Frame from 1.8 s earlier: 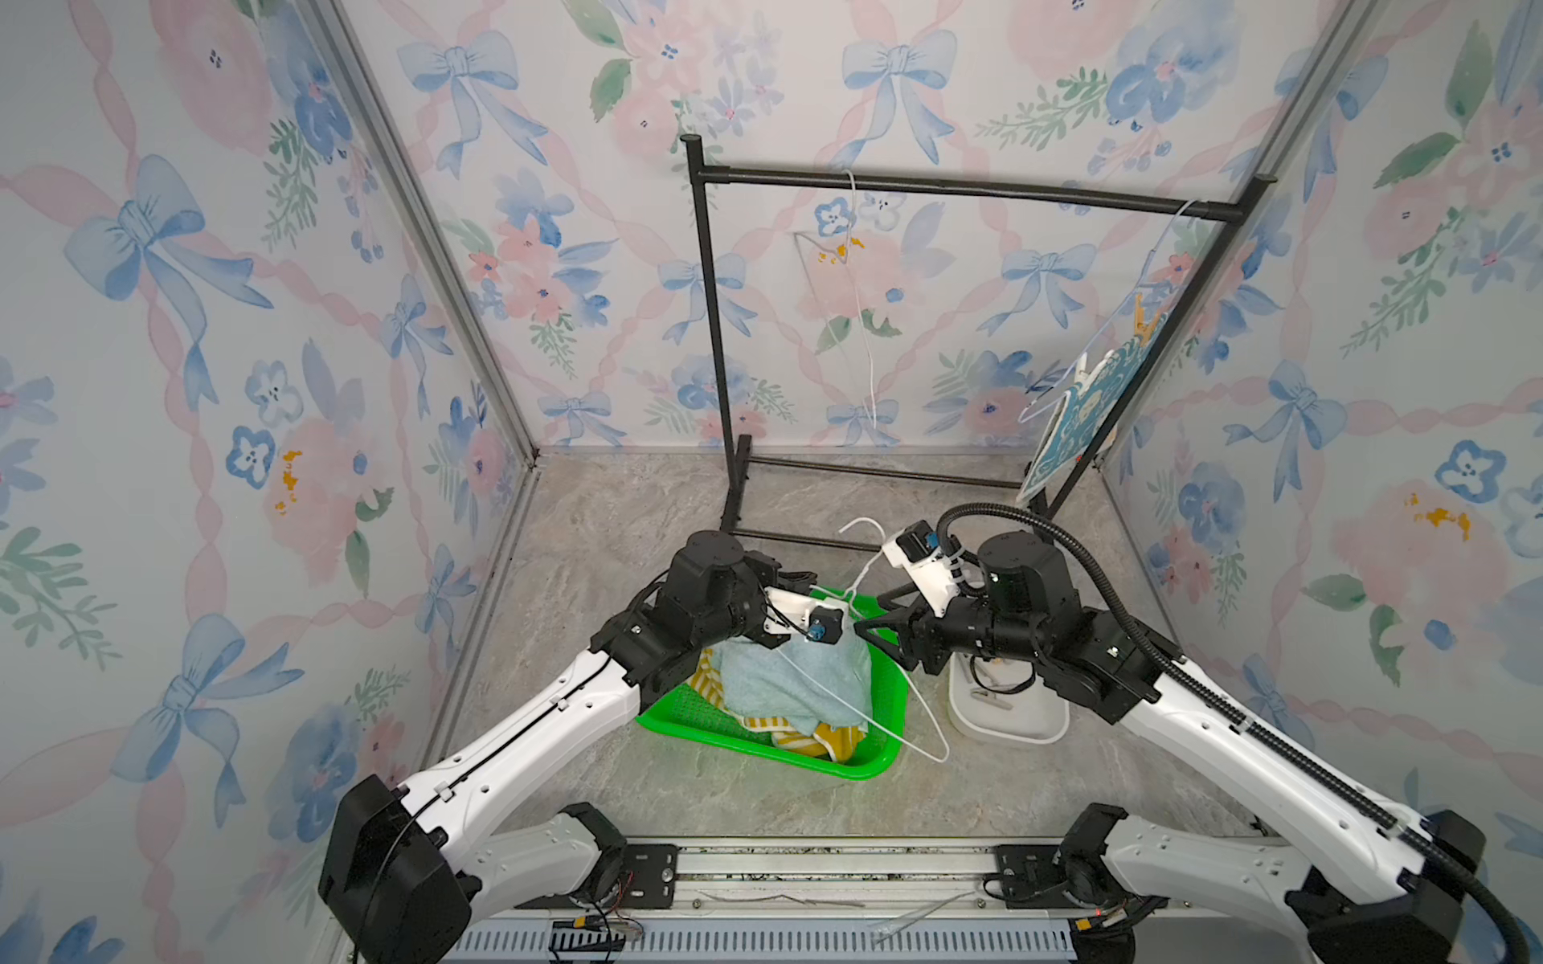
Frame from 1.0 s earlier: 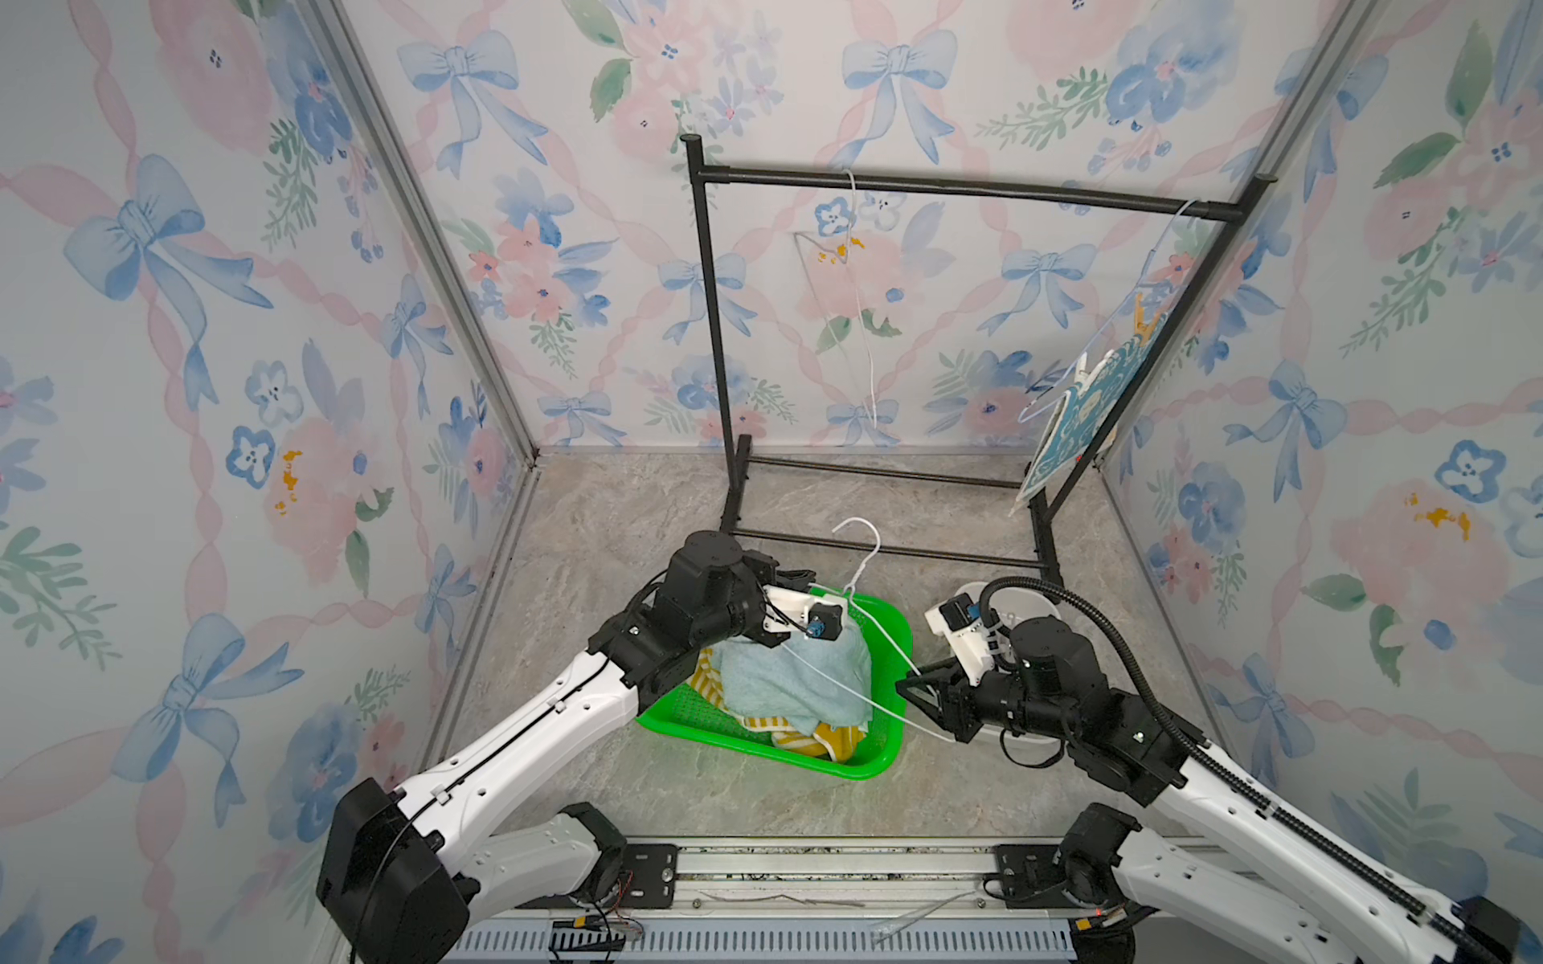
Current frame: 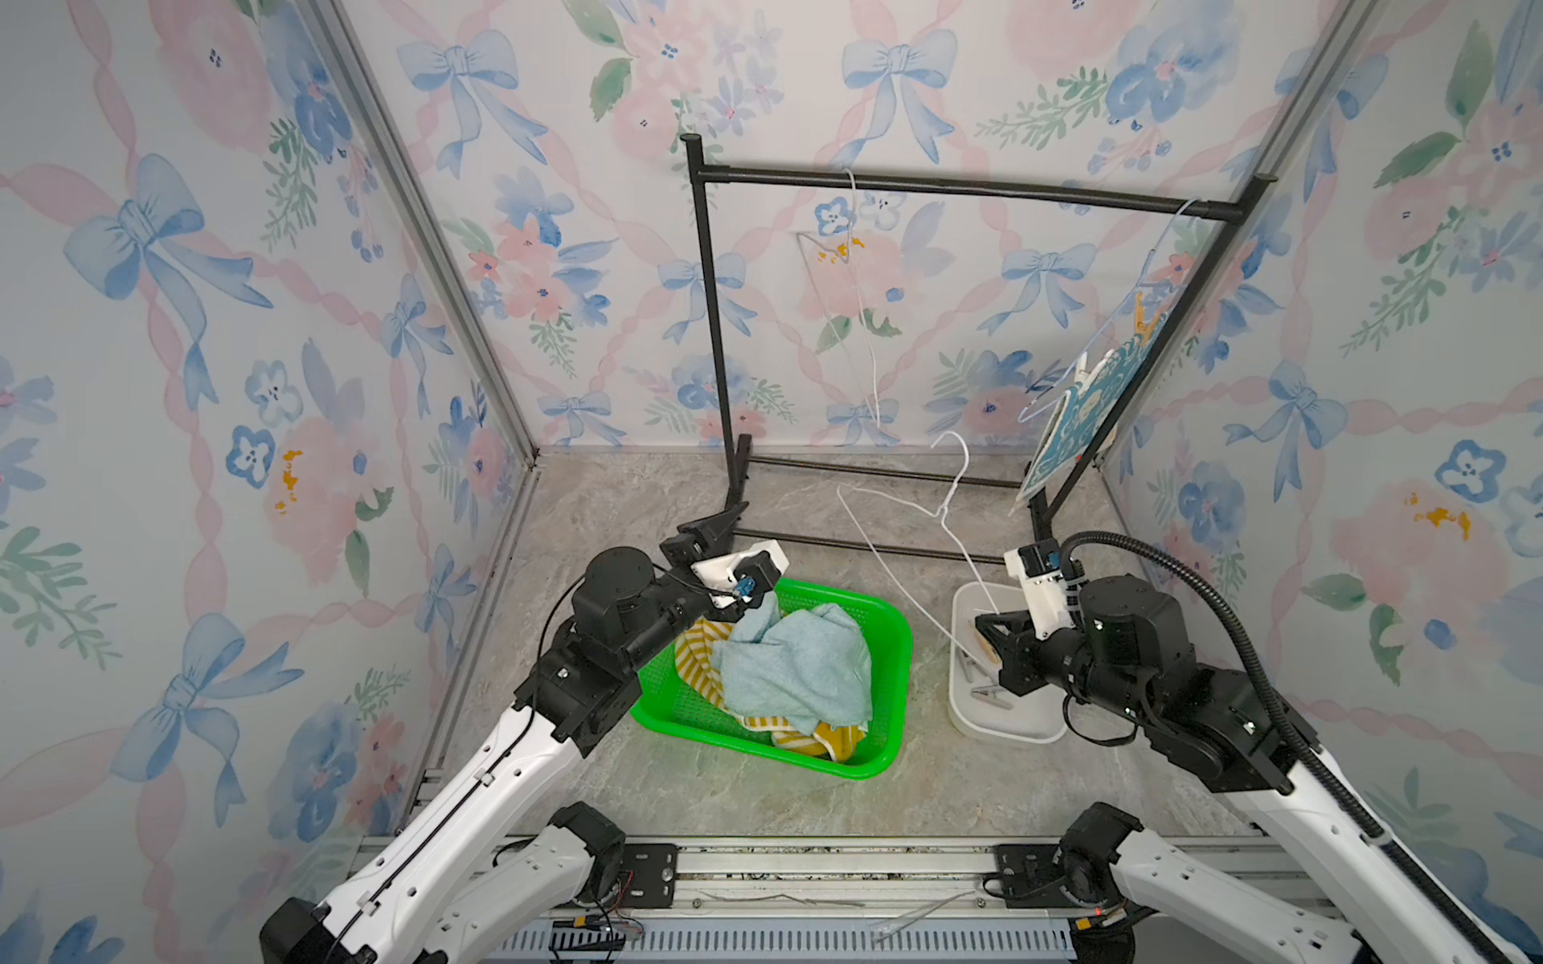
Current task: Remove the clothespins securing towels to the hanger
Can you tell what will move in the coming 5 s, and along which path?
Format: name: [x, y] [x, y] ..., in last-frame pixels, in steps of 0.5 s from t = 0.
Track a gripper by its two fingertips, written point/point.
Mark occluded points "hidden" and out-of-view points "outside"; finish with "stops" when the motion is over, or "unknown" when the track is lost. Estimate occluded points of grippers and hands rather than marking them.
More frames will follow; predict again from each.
white wire hanger: [928, 549] [938, 459] [943, 379] [941, 312] [931, 293] [919, 306] stops
robot's left gripper: [747, 507]/[775, 554] [687, 555]/[733, 603] [680, 565]/[731, 615] stops
robot's right gripper: [977, 621]/[979, 621] [987, 534]/[989, 533] [995, 441]/[997, 441] [978, 369]/[979, 369] [958, 351]/[960, 351] [942, 373]/[959, 370] [970, 354]/[1033, 344] [1060, 342]/[1146, 348] [1081, 304]/[1160, 320] [1089, 315]/[1131, 324] [1084, 329]/[1100, 332]

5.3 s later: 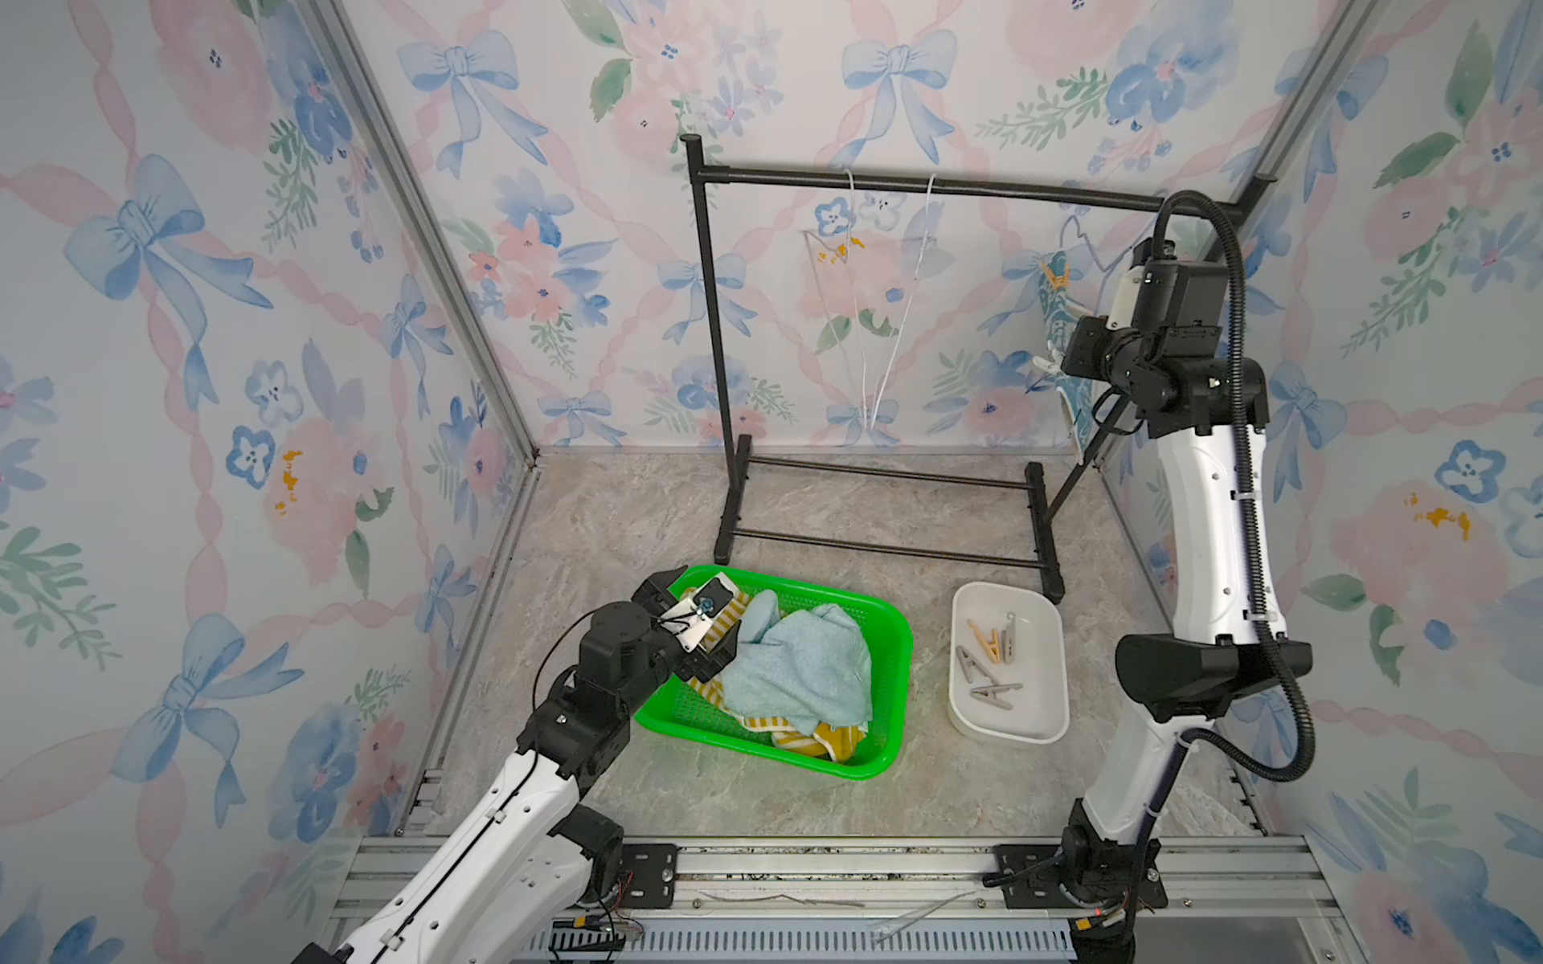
light blue wire hanger: [1097, 304] [1105, 288] [1105, 338] [1085, 427] [1052, 503] [970, 513] [854, 529] [829, 574] [827, 586] stops
teal rabbit-print towel: [1063, 366] [1027, 368] [1041, 417] [1017, 487] [969, 551] [873, 586] [805, 630] [793, 658] [793, 670] stops
white clothespin: [1046, 366] [1070, 350] [1085, 397] [1075, 484] [1055, 563] [1000, 584] [905, 598] [873, 610] [870, 627] stops
orange clothespin: [1056, 282] [1060, 266] [1055, 311] [1014, 384] [958, 449] [867, 477] [765, 539] [757, 571] hidden hidden hidden
robot's left gripper: [687, 571]/[736, 621] [687, 571]/[736, 622] [685, 569]/[734, 619] [699, 575]/[740, 622] [697, 571]/[739, 619] [685, 568]/[730, 614] [660, 568]/[709, 609] [674, 555]/[713, 600] [751, 527]/[762, 581] [787, 530]/[788, 569] [801, 555]/[801, 561]
robot's right gripper: [1091, 334]/[1094, 335] [1105, 312]/[1108, 312] [1109, 351]/[1112, 351] [1111, 458]/[1113, 458] [1087, 535]/[1088, 534] [1046, 543]/[1047, 541] [912, 551]/[912, 550] [878, 579]/[879, 578] [880, 594]/[880, 593] stops

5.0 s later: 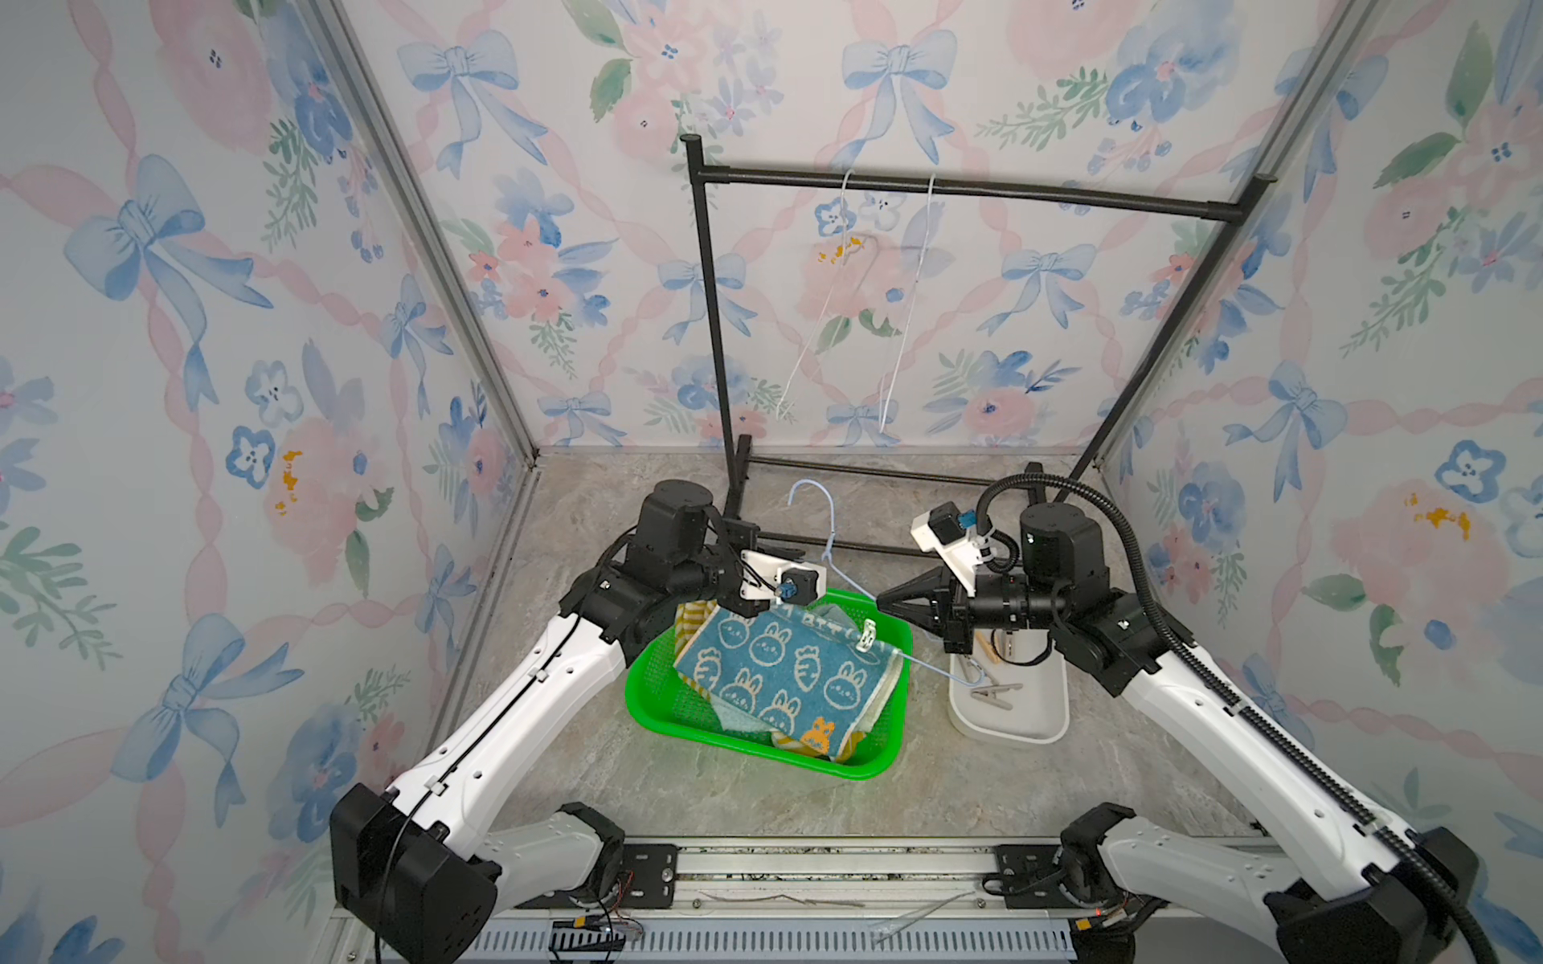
white clothespin: [868, 634] [868, 629] [869, 628] [868, 637] [863, 667] [862, 672] [858, 669] [859, 667] [861, 663] hidden hidden
robot's left gripper: [801, 555]/[801, 561] [801, 555]/[801, 557] [797, 556]/[797, 559] [790, 568]/[790, 570] [788, 589]/[788, 591] stops
robot's right gripper: [878, 602]/[878, 601] [877, 603]/[877, 602] [888, 598]/[896, 580] [898, 609]/[919, 570] [890, 656]/[914, 597] [879, 709]/[892, 633] [857, 718]/[864, 647] [851, 698]/[859, 649] [854, 680]/[859, 657] [855, 665]/[858, 655] [871, 635]/[876, 625]

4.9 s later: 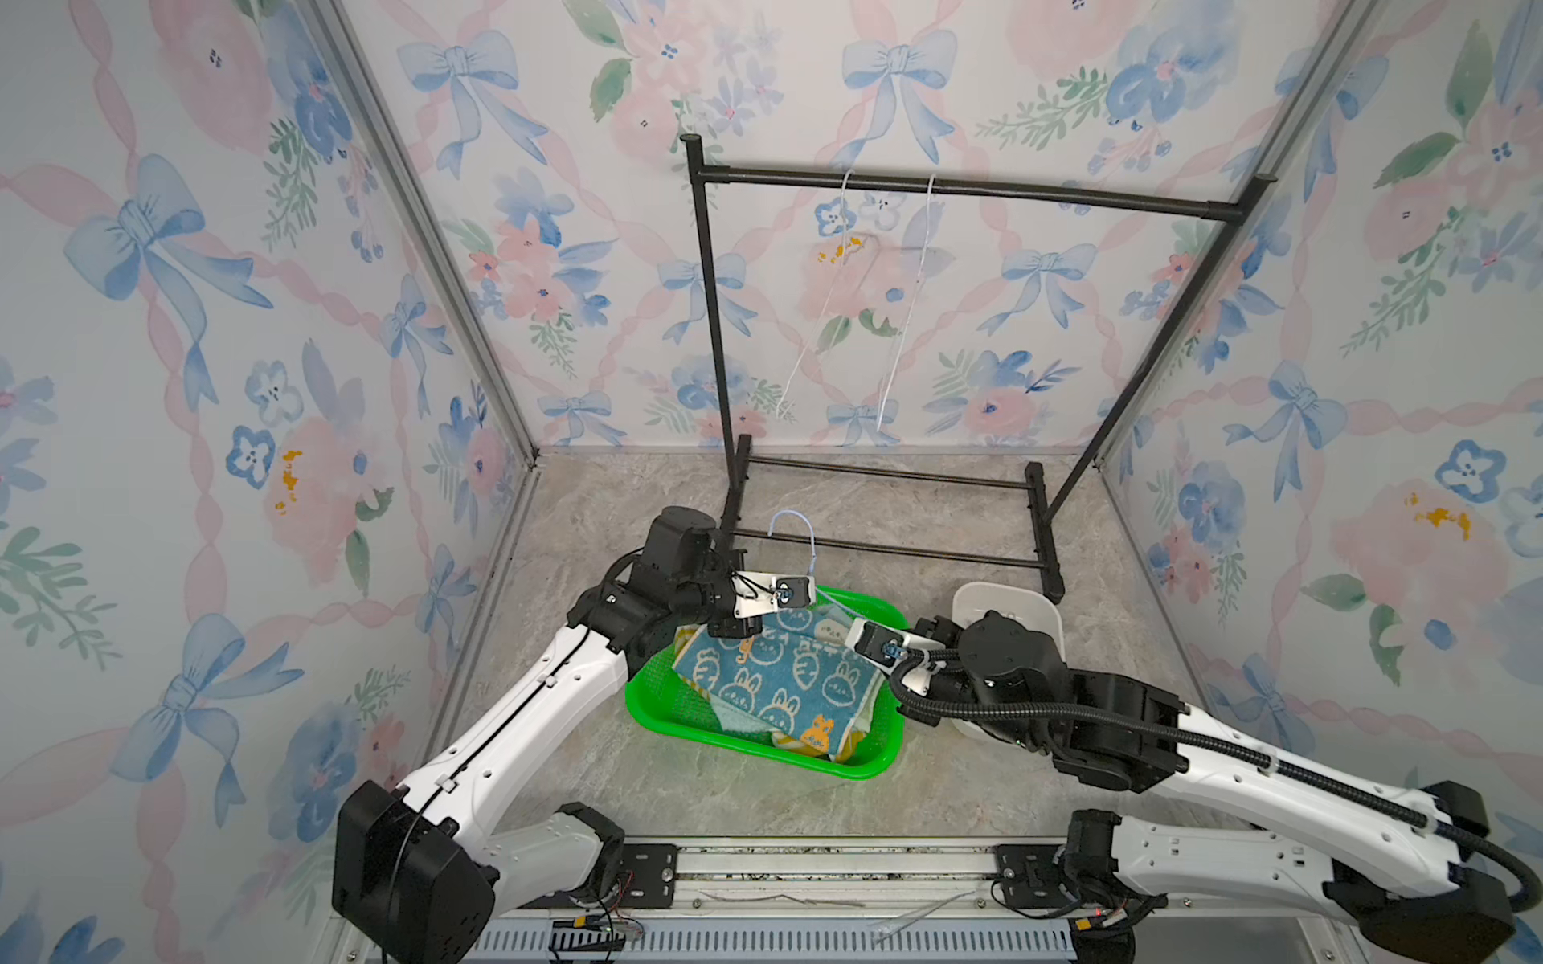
light blue wire hanger: [815, 607] [813, 619] [810, 636] stops
robot's right gripper: [863, 644]/[868, 633] [957, 583]/[966, 577] [1001, 638]/[1009, 637] [994, 657]/[1008, 658] [979, 646]/[1021, 650] [981, 605]/[1028, 603] [901, 614]/[944, 584] [818, 631]/[844, 587] [792, 620]/[805, 595] [792, 611]/[793, 609] [800, 611]/[802, 609]

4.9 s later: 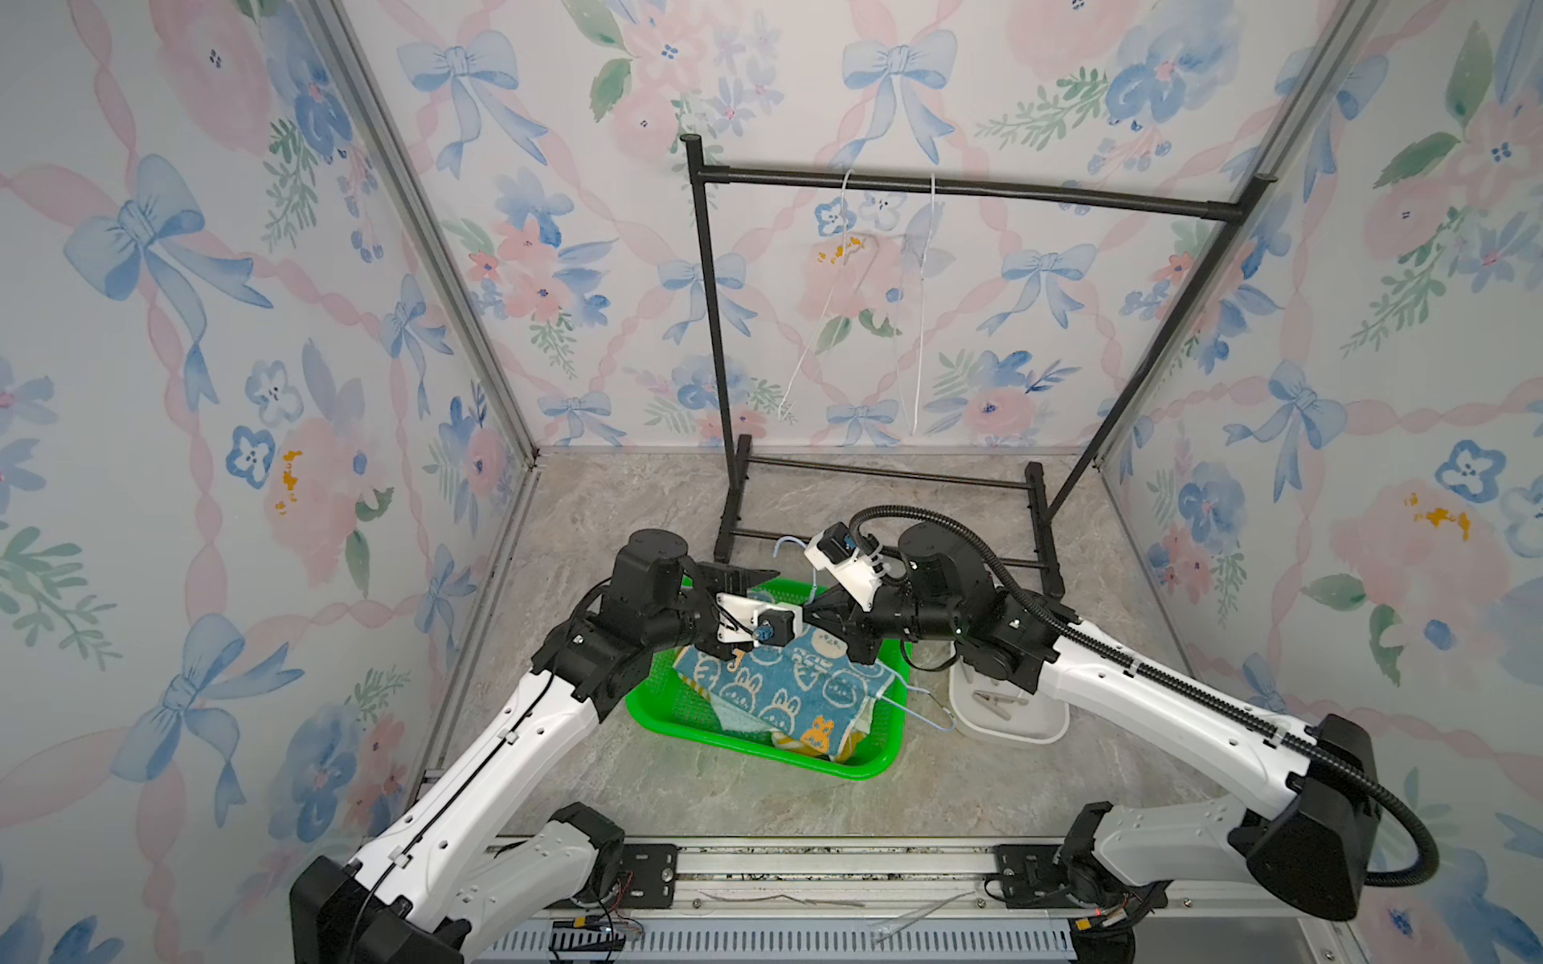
orange clothespin: [738, 658] [741, 641] [741, 635] [742, 635] [744, 632] [747, 630] [752, 629] [757, 612] [757, 616] [765, 615] [784, 599]
robot's left gripper: [775, 576]/[776, 615] [740, 594]/[745, 653] [738, 625]/[735, 681] [741, 623]/[734, 669] [738, 626]/[735, 648] [740, 624]/[739, 636] [743, 624]/[742, 635] [753, 608]/[755, 619] [757, 610]/[762, 621] [762, 615]/[768, 625] [782, 600]/[789, 606]
robot's right gripper: [798, 613]/[799, 611] [808, 602]/[809, 600] [807, 604]/[808, 602] [807, 606]/[808, 604] [810, 608]/[811, 606] [813, 603]/[814, 602] [818, 596]/[819, 594] [799, 612]/[800, 611] [803, 620]/[819, 608] [844, 618]/[876, 587] [845, 652]/[868, 599]

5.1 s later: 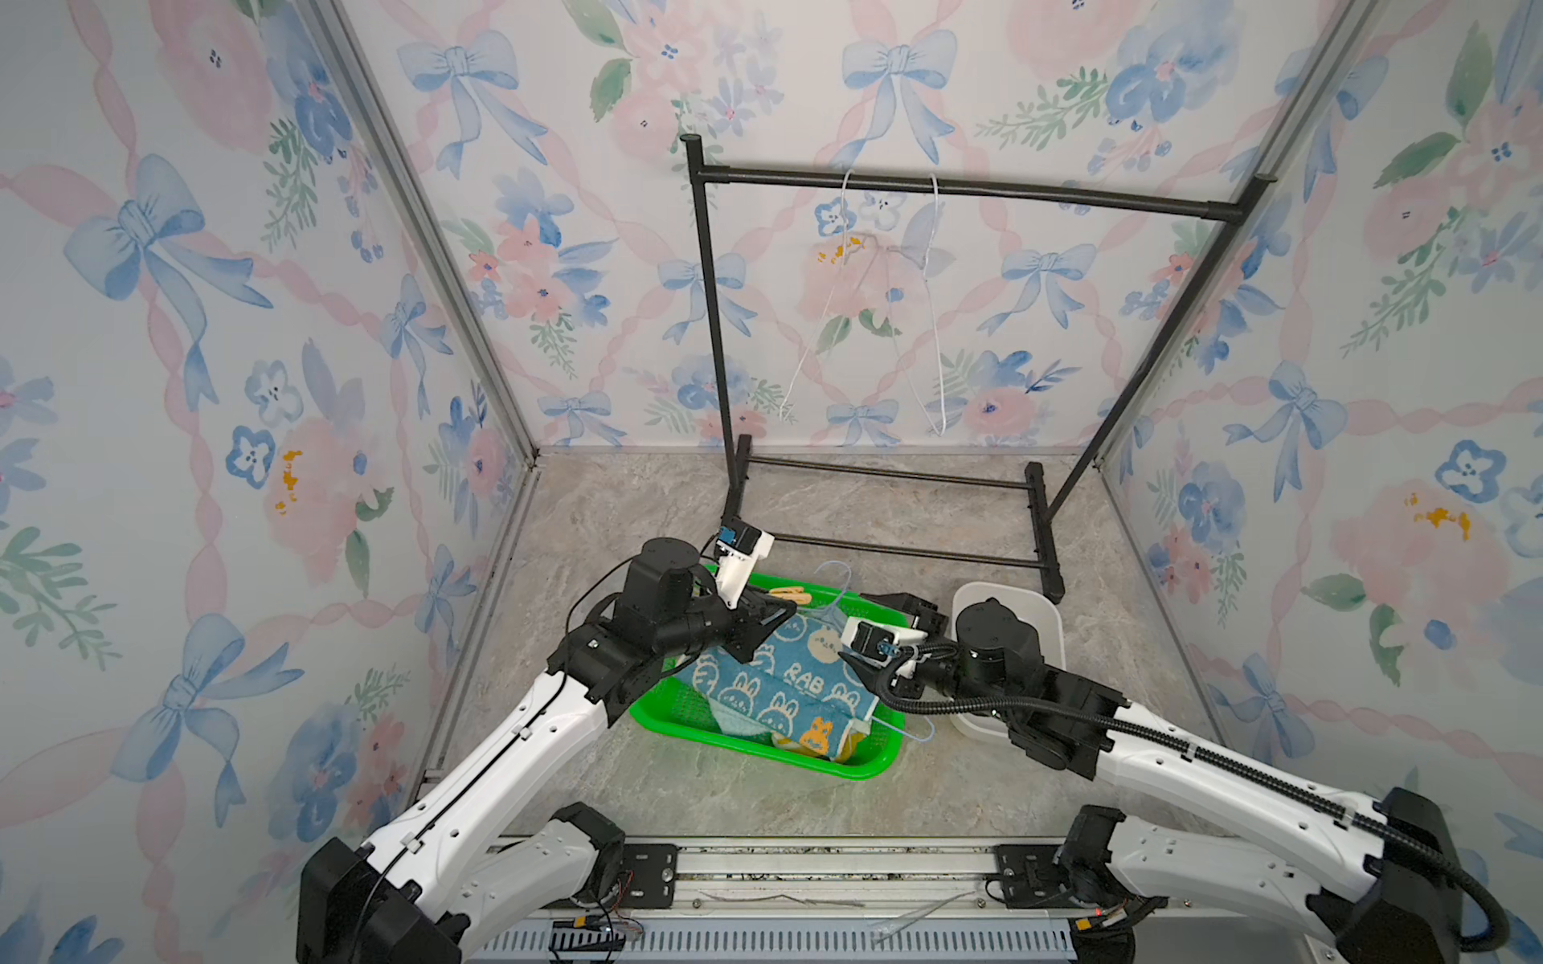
orange clothespin: [788, 595] [794, 601] [799, 606] [805, 611] hidden [911, 569] hidden hidden hidden hidden hidden
robot's left gripper: [786, 602]/[793, 607] [798, 616]/[804, 619] [800, 619]/[807, 622] [796, 613]/[812, 620] [761, 576]/[794, 612] [718, 557]/[756, 607] [720, 584]/[754, 630] stops
robot's right gripper: [841, 652]/[861, 598] [814, 636]/[824, 593] [804, 616]/[809, 596] [805, 611]/[808, 602] [829, 601]/[833, 592] [875, 587]/[882, 581] [962, 612]/[970, 611] [981, 635]/[989, 636] [969, 647]/[982, 649] [967, 639]/[993, 642] [929, 604]/[955, 605]

